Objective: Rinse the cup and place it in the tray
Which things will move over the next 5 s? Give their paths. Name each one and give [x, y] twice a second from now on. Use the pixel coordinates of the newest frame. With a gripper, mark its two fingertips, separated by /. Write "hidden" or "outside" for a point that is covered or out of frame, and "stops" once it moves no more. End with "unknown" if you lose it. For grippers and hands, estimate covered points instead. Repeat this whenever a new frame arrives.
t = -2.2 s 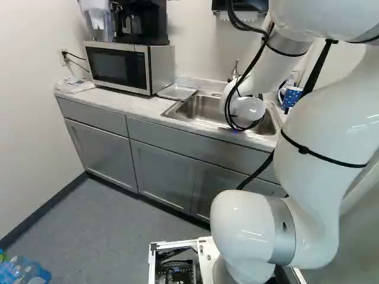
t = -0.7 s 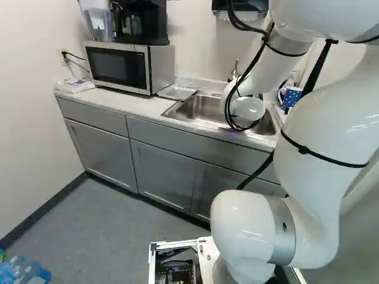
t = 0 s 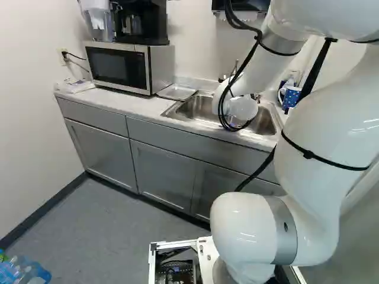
robot gripper: [221, 106]/[236, 108] [214, 102]/[229, 104] [208, 95]/[223, 97] [203, 90]/[217, 92] [200, 88]/[214, 91] [201, 87]/[214, 93] [204, 86]/[212, 95] [206, 85]/[211, 97] [209, 85]/[210, 98] [212, 86]/[209, 99] [215, 88]/[207, 99]

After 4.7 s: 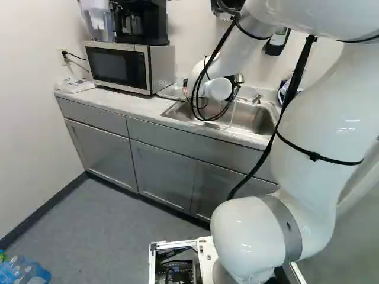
robot gripper: [213, 86]/[208, 99] [216, 89]/[207, 99] [217, 91]/[205, 98] [217, 92]/[204, 98] [217, 92]/[204, 98] [216, 90]/[206, 98] [215, 88]/[207, 99] [213, 86]/[208, 99] [210, 85]/[210, 99] [207, 85]/[212, 97] [204, 85]/[213, 95]

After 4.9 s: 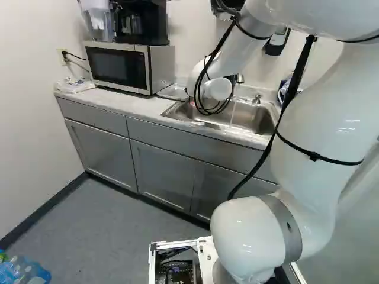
robot gripper: [204, 85]/[213, 96] [202, 87]/[213, 94] [201, 88]/[214, 92] [199, 89]/[213, 90] [195, 87]/[209, 88] [188, 84]/[201, 85] [182, 83]/[194, 85] [177, 85]/[189, 86] [174, 86]/[186, 88] [173, 86]/[187, 88] [168, 84]/[193, 87]

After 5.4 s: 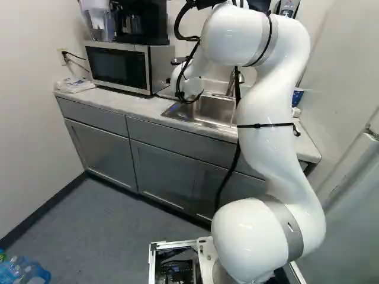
robot gripper: [168, 80]/[193, 83] [168, 75]/[194, 77] [169, 69]/[194, 72] [169, 65]/[194, 67] [172, 63]/[198, 65] [179, 60]/[204, 62] [185, 56]/[211, 59] [191, 53]/[217, 56] [198, 49]/[224, 51] [207, 46]/[233, 48] [213, 49]/[239, 51]

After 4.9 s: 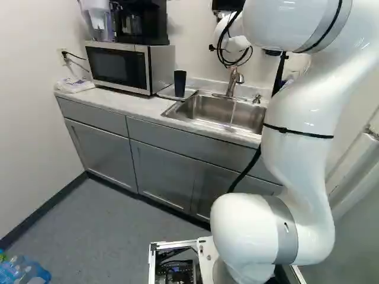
robot gripper: [213, 48]/[239, 50] [217, 51]/[240, 53] [225, 54]/[236, 55] [229, 57]/[235, 58] [230, 59]/[235, 59] [232, 57]/[236, 57] [237, 55]/[241, 56] [240, 56]/[245, 57] [243, 59]/[247, 60] [245, 62]/[250, 63] [247, 66]/[251, 66]

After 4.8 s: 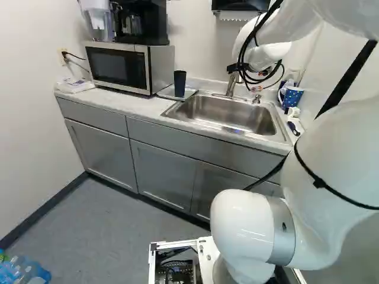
dark plastic cup: [180, 83] [180, 83] [180, 83] [180, 83] [180, 83] [187, 83] [192, 83] [186, 81] [181, 79] [178, 79] [186, 78]
metal faucet lever: [236, 67] hidden hidden hidden hidden hidden hidden hidden [229, 66] [224, 63] [229, 63]
robot gripper: [246, 64]/[251, 64] [247, 68]/[252, 69] [247, 72]/[252, 73] stops

